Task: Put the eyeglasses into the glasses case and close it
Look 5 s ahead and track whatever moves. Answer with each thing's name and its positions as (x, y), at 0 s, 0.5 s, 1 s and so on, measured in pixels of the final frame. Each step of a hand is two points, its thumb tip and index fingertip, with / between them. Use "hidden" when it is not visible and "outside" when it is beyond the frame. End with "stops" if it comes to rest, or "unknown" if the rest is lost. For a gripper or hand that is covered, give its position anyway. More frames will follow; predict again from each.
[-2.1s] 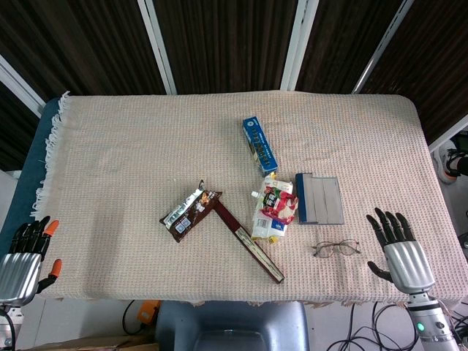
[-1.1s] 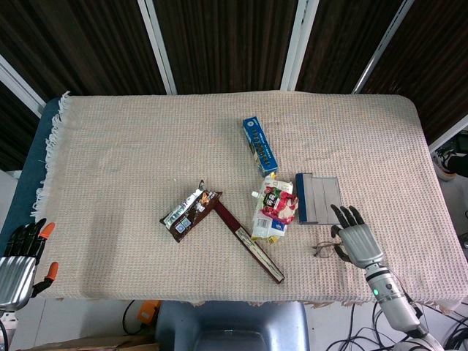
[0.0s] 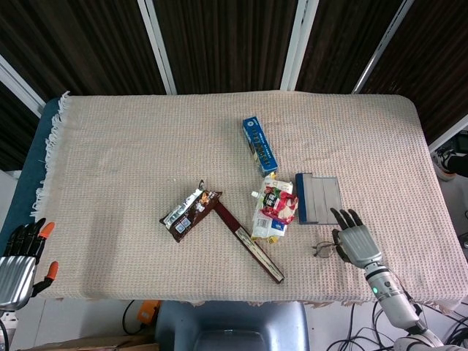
wire-frame eyeglasses: (336, 249) (336, 247) (345, 234) (352, 203) (326, 197) (314, 202) (312, 203) (310, 205) (309, 205) (307, 204) (304, 204)
left robot hand: (56, 263)/(53, 223) (55, 262)/(52, 223) (55, 262)/(52, 222) (60, 260)/(59, 221) (64, 259)/(63, 221) (64, 259)/(63, 220) (64, 258)/(64, 220) stops
right robot hand: (337, 246)/(336, 241) (336, 245)/(336, 241) (344, 232)/(342, 227) (348, 204)/(345, 201) (317, 201)/(313, 198) (302, 205)/(296, 204) (301, 204)/(295, 201) (312, 198)/(304, 187) (315, 196)/(306, 178) (310, 197)/(300, 176) (302, 196)/(288, 172)

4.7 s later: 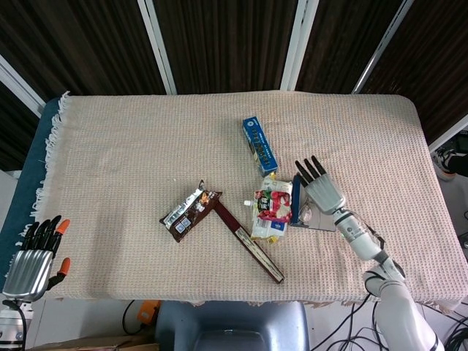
wire-frame eyeglasses: (306, 204) (303, 204) (302, 204) (302, 204) (302, 204) (302, 204) (298, 198) (293, 195) (292, 195) (304, 202) (323, 220)
blue folding glasses case: (314, 204) (314, 204) (314, 204) (314, 204) (314, 204) (314, 204) (308, 199) (301, 195) (300, 194) (312, 203) (330, 222)
right robot hand: (308, 197)/(298, 175) (298, 195)/(282, 170) (316, 205)/(304, 188) (332, 213)/(322, 203) (333, 216)/(325, 206) (331, 216)/(321, 207) (325, 212)/(316, 203) (313, 206)/(303, 195) (311, 205)/(300, 194) (324, 216)/(315, 206) (338, 235)/(328, 229)

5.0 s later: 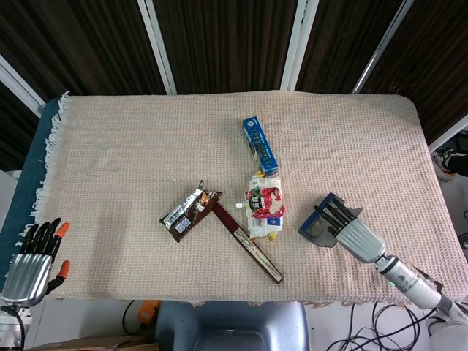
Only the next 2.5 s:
wire-frame eyeglasses: (323, 220) (320, 223) (316, 218) (315, 215) hidden hidden
blue folding glasses case: (330, 222) (322, 224) (318, 217) (317, 214) (311, 203) (311, 203)
right robot hand: (338, 235)/(328, 229) (326, 233)/(315, 225) (322, 227)/(312, 217) (320, 224)/(307, 208) (311, 208)/(297, 192) (309, 200)/(293, 177)

